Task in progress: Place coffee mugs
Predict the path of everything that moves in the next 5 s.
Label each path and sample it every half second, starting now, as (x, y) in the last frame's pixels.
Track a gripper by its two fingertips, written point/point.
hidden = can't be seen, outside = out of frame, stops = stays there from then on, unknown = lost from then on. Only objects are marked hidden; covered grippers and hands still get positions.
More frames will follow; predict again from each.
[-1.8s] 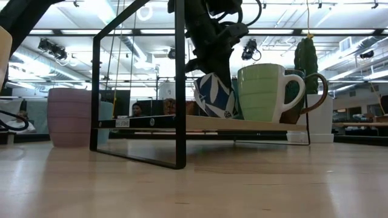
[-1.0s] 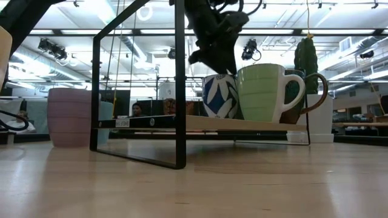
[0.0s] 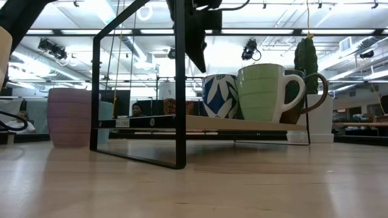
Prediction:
robot's left gripper: (204, 73)/(203, 72) (207, 72)/(201, 73) (210, 84)/(203, 87) (214, 82)/(209, 83) (215, 80)/(213, 81) (219, 77)/(219, 77) (224, 74)/(224, 74) (224, 75)/(223, 75) (225, 75)/(223, 75) (227, 69)/(226, 69) (197, 45)/(195, 41)

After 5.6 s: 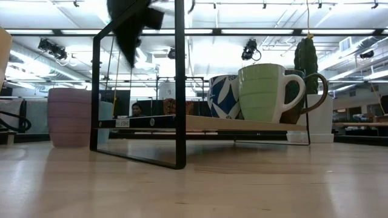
light blue mug: (98, 122) (101, 122) (104, 122) (117, 117) (145, 105) (173, 92) (187, 91) (196, 94) (199, 95) stops
robot's left gripper: (134, 69)/(134, 67) (108, 100)/(111, 99) (95, 118)/(100, 118) (123, 108)/(124, 108) (158, 80)/(158, 79) (188, 74)/(190, 73) (201, 85)/(203, 84) (205, 85)/(209, 83) (215, 82)/(221, 79) (221, 72)/(226, 68) (184, 55)/(186, 53)

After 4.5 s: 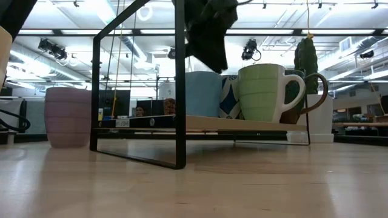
purple ridged mug: (70, 117) (70, 117) (70, 117) (70, 117) (72, 111) (75, 104) (91, 94) (129, 80) (152, 79) (158, 83) (164, 85)
robot's left gripper: (221, 72)/(226, 68) (184, 55)/(186, 53) (131, 50)/(132, 48) (69, 69)/(64, 66) (62, 91)/(53, 89) (52, 104)/(50, 104) (91, 75)/(90, 75) (131, 59)/(130, 58) (149, 61)/(148, 60) (153, 70)/(151, 69) (158, 73)/(154, 71)

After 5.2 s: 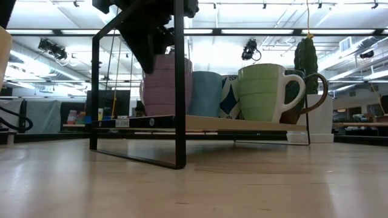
yellow faceted mug: (2, 61) (2, 61) (2, 61) (2, 61) (2, 61) (2, 61) (2, 61) (2, 61) hidden hidden (230, 20)
robot's left gripper: (158, 74)/(151, 71) (154, 53)/(146, 47) (134, 30)/(129, 24) (90, 23)/(85, 15) outside outside outside outside outside outside (213, 12)/(214, 10)

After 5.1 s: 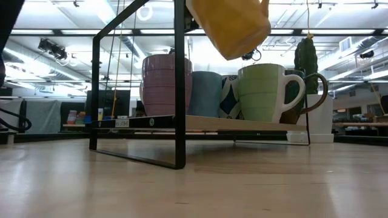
yellow faceted mug: (230, 20) (232, 53) (233, 70) (235, 87) stops
robot's left gripper: (215, 19)/(216, 17) (219, 51)/(219, 50) (219, 72)/(220, 70) (220, 73)/(222, 70) (226, 51)/(230, 43) outside outside outside outside outside outside

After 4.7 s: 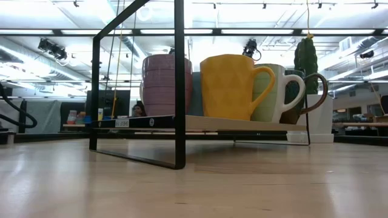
pink bubble mug: hidden hidden (156, 13) (230, 12) (217, 32) (198, 59) (188, 69) (184, 71) stops
robot's left gripper: outside outside outside outside (223, 6)/(224, 2) (197, 40)/(198, 36) (183, 46)/(184, 41) (187, 39)/(190, 27) outside outside outside

